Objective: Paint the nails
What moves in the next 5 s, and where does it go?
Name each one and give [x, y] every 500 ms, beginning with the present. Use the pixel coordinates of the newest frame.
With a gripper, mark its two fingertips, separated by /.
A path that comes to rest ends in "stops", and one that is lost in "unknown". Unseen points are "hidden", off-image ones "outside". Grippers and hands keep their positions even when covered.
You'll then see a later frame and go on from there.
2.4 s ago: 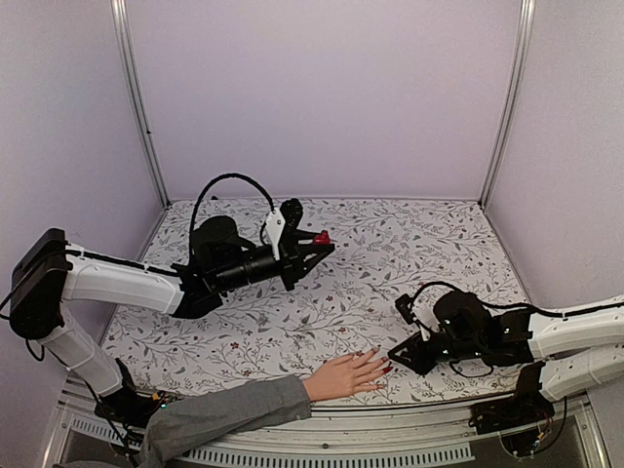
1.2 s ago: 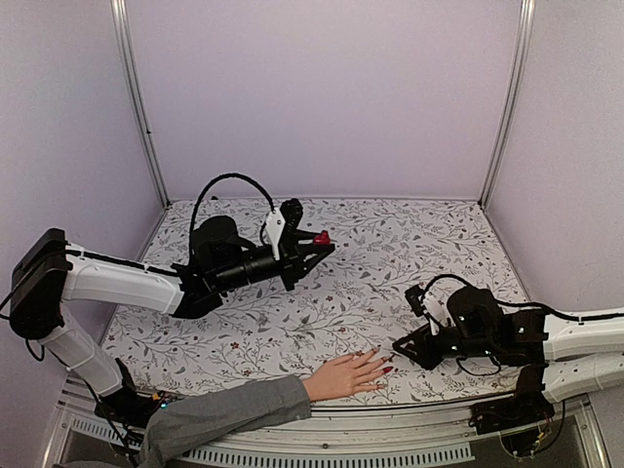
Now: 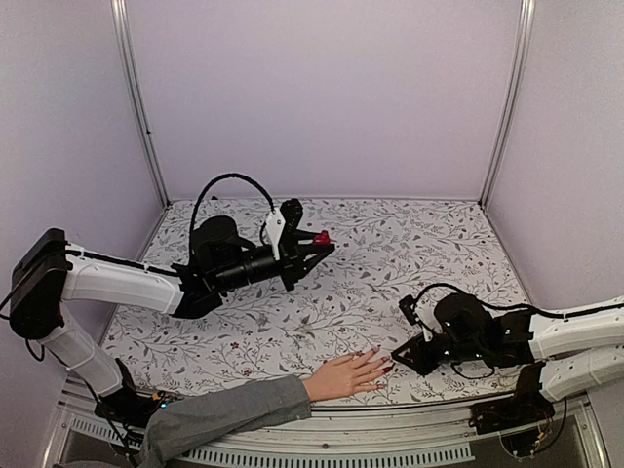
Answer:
red nail polish bottle: [322, 240] [321, 242] [316, 253] [309, 272] [318, 283] [326, 287] [332, 289] stops
white nail polish cap with brush: [397, 351] [399, 340] [389, 301] [371, 257] [358, 258] [352, 263] [349, 265] stops
robot's left gripper: [327, 239]/[331, 245] [327, 239]/[331, 245] [322, 254]/[325, 261] [318, 271]/[320, 281] [328, 285]/[329, 295] [340, 287]/[340, 296] [343, 288]/[344, 298] stops
robot's right gripper: [394, 354]/[398, 352] [399, 350]/[403, 348] [384, 297]/[387, 293] [366, 253]/[368, 247] [349, 260]/[349, 253] [343, 269]/[343, 262] [343, 268]/[343, 261] [343, 267]/[344, 260] [344, 267]/[345, 260] [346, 269]/[347, 262] [347, 272]/[348, 265]

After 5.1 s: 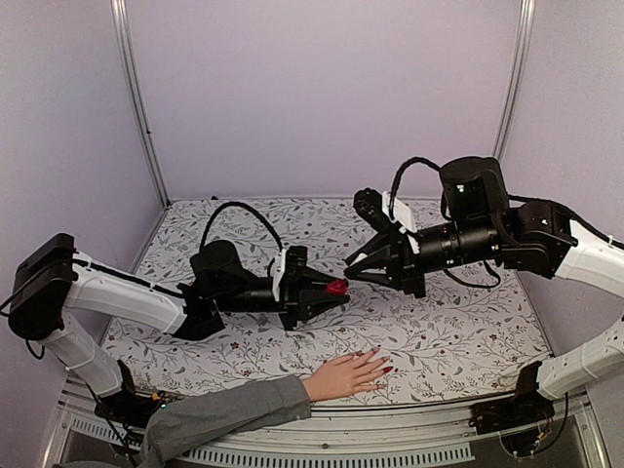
red nail polish bottle: [336, 288] [338, 290] [338, 290] [339, 288] [336, 285] [335, 296] [334, 304] [335, 303] [335, 288] [333, 265] [331, 242]
white nail polish cap with brush: [352, 269] [347, 274] [344, 277] [344, 275] [341, 273] [340, 285] [338, 290] [338, 290] [338, 275] [337, 250] [332, 226]
robot's left gripper: [347, 287]/[348, 297] [348, 289]/[349, 298] [350, 289]/[350, 298] [350, 288]/[351, 297] [348, 281]/[349, 291] [347, 294]/[346, 304] [347, 307]/[344, 316] [347, 305]/[344, 315] [349, 287]/[348, 296] [342, 260]/[345, 268] [340, 239]/[343, 246]
robot's right gripper: [346, 272]/[347, 265] [343, 278]/[344, 271] [339, 283]/[340, 276] [338, 283]/[339, 276] [333, 289]/[338, 262] [344, 291]/[345, 251] [337, 301]/[332, 273] [330, 293]/[329, 286] [332, 275]/[332, 268] [326, 275]/[334, 247] [339, 257]/[348, 221]

